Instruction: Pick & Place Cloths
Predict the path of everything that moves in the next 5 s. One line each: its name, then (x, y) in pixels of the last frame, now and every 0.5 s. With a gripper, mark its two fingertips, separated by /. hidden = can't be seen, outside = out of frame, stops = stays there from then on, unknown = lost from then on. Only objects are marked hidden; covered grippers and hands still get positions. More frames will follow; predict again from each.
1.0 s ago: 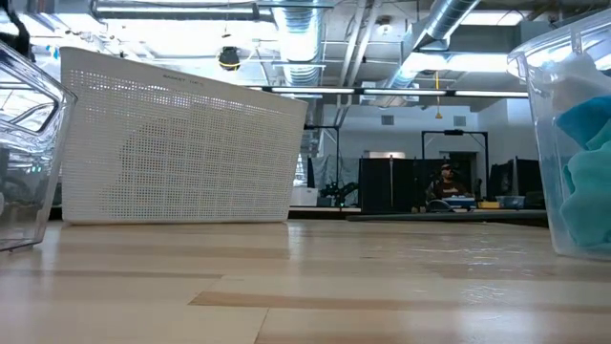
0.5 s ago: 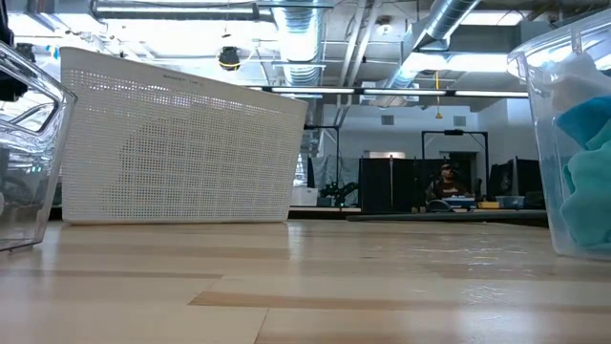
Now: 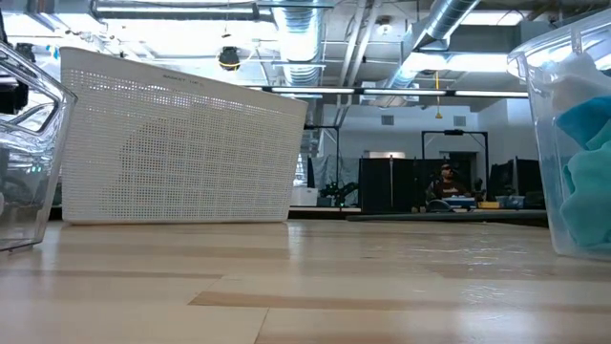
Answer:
robot's right gripper: outside outside outside outside/(555, 35) outside/(544, 47) stops

